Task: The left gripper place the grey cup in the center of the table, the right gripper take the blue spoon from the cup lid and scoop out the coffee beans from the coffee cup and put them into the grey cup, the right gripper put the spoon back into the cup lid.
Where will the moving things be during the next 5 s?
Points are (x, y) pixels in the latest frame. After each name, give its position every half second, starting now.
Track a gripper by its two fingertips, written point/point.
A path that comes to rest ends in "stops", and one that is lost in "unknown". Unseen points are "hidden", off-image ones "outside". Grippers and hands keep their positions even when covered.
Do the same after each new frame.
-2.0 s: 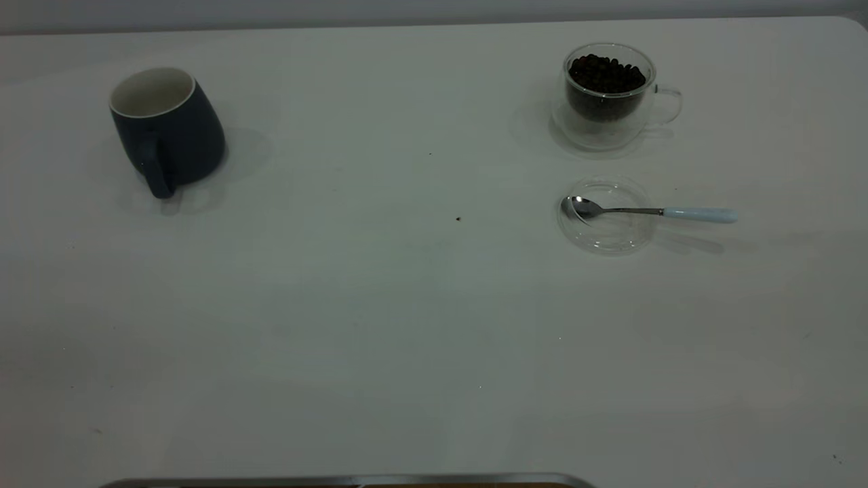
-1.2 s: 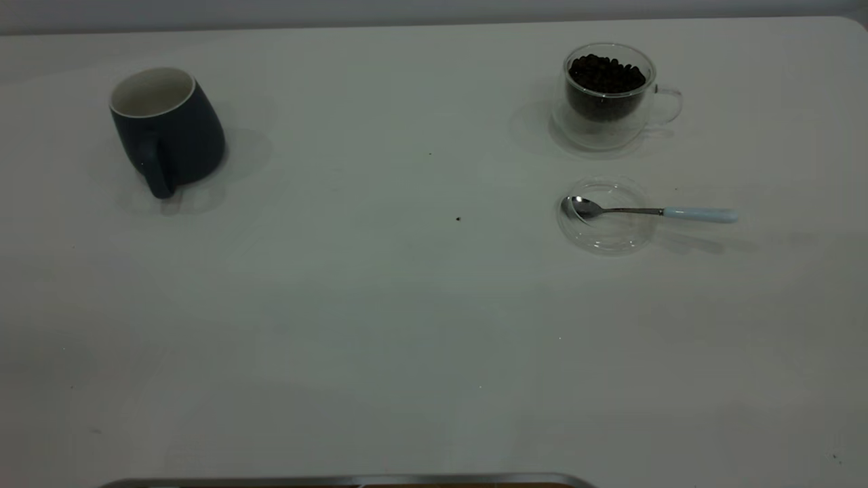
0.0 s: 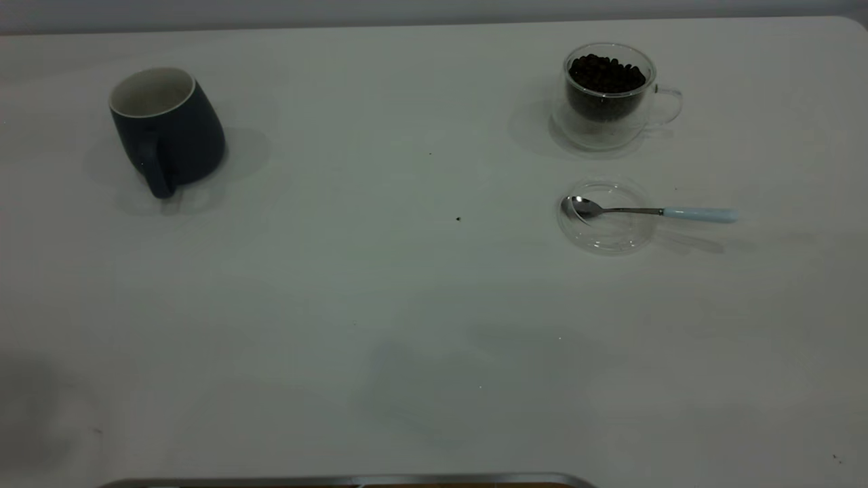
dark grey mug: (168, 130) (168, 130) (168, 130) (168, 130) (169, 130) (223, 131) (312, 131) (388, 131) (403, 131) stops
robot's left gripper: outside outside outside (50, 24)/(54, 75) (86, 69)/(78, 118) (145, 67)/(139, 116) (266, 71)/(255, 122) (365, 70)/(356, 125) outside outside outside

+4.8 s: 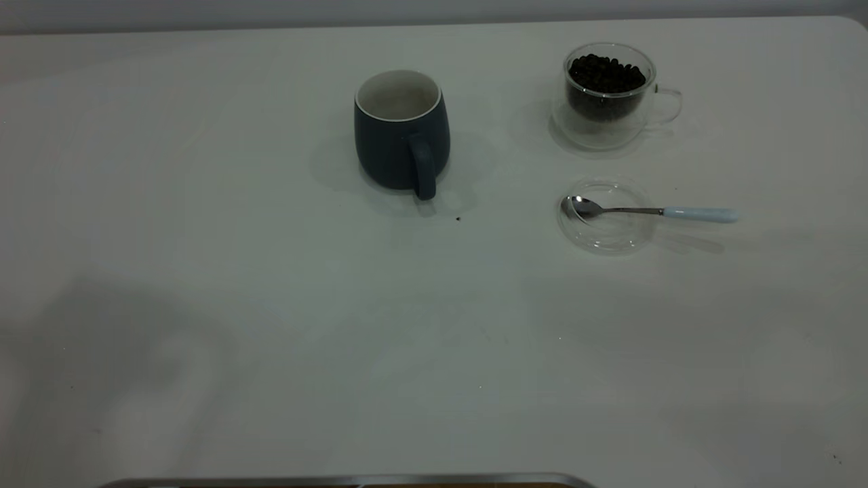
robot's right gripper: outside outside outside outside outside outside outside outside outside (758, 61)/(843, 109) (714, 120)/(774, 179)

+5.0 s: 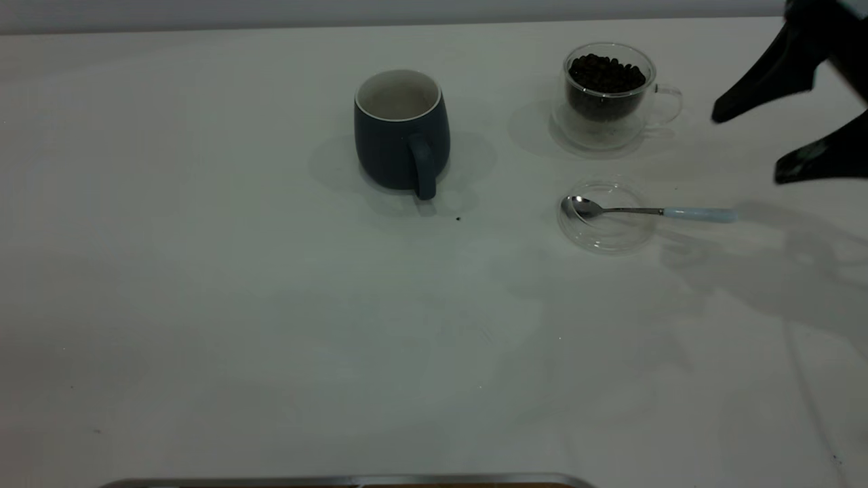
blue-handled spoon: (648, 211) (648, 211) (648, 211) (648, 210) (645, 201) (642, 192) (650, 152) (676, 66) (674, 32) (653, 58) (648, 67)
robot's right gripper: (719, 114)/(780, 173) (682, 181)/(732, 236) (691, 191)/(739, 242) (669, 197)/(710, 246) (661, 190)/(693, 233) (668, 200)/(680, 217) (684, 162)/(689, 169) (714, 40)/(719, 46) (704, 24)/(711, 28) (678, 50)/(684, 54) (664, 62)/(670, 68)

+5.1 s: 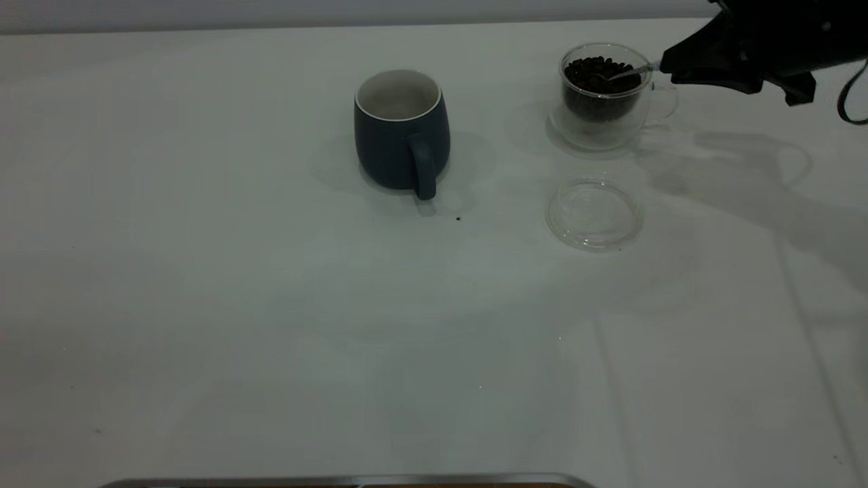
blue-handled spoon: (647, 68) (655, 69) (662, 65) (666, 47) (615, 51) (530, 52) (463, 52) (453, 60) (473, 77) (559, 116) (644, 155)
robot's right gripper: (668, 63)/(673, 69) (690, 72)/(694, 79) (693, 68)/(695, 75) (708, 50)/(709, 58) (670, 49)/(671, 58) (571, 59)/(573, 68) (491, 50)/(494, 58) (486, 52)/(491, 54) (490, 42)/(495, 43) outside/(619, 3) (729, 123)/(734, 132)

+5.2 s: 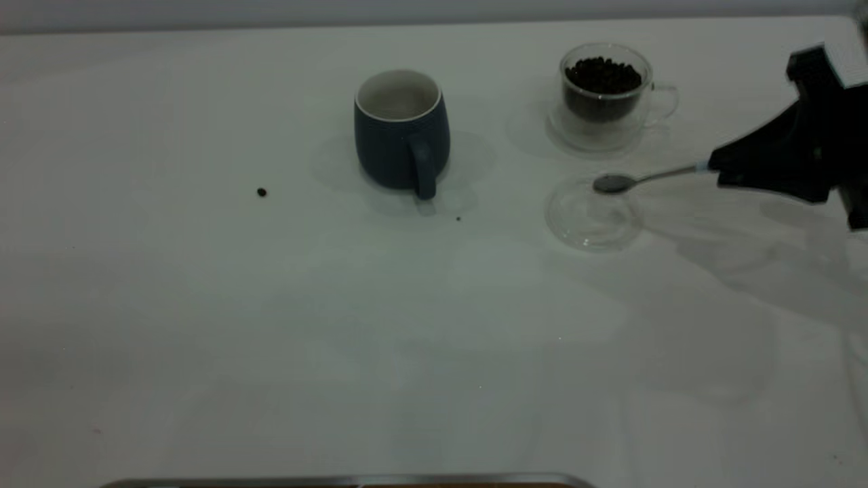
blue-handled spoon: (678, 171) (652, 189) (639, 197) (634, 198) (635, 205) (632, 217) stops
robot's right gripper: (718, 164)/(723, 173) (688, 188)/(692, 196) (674, 197)/(677, 204) (666, 178)/(674, 207) (660, 165)/(672, 217) (661, 198)/(678, 244) (681, 206)/(701, 252) (763, 104)/(790, 152) outside outside outside

